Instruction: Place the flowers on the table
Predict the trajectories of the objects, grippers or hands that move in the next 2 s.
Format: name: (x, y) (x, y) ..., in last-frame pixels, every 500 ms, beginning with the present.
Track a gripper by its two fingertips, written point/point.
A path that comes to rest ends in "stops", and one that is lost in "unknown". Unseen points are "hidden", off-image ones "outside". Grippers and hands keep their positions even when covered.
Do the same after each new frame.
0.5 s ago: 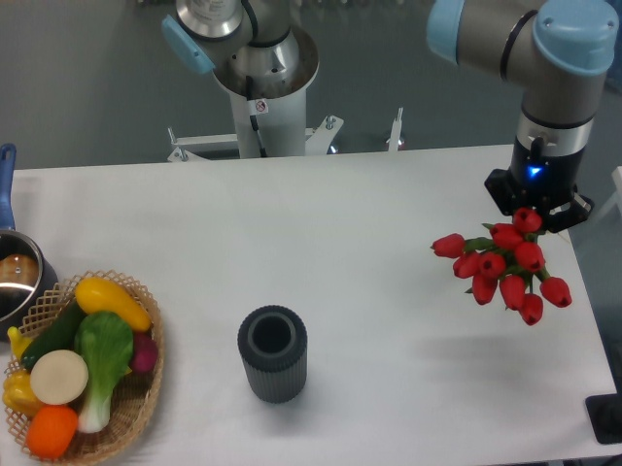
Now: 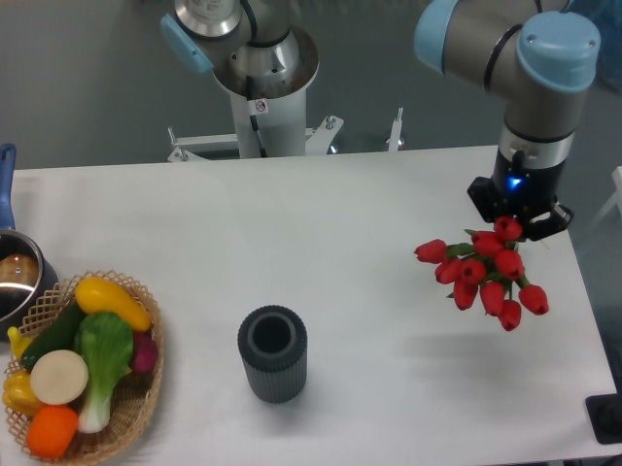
red tulip bouquet: (487, 268) (458, 273) (431, 287) (416, 296) (409, 306)
gripper: (508, 247)/(508, 247) (481, 244)/(480, 243) (454, 263)/(452, 261) (442, 273)/(432, 266) (445, 284)/(420, 266)

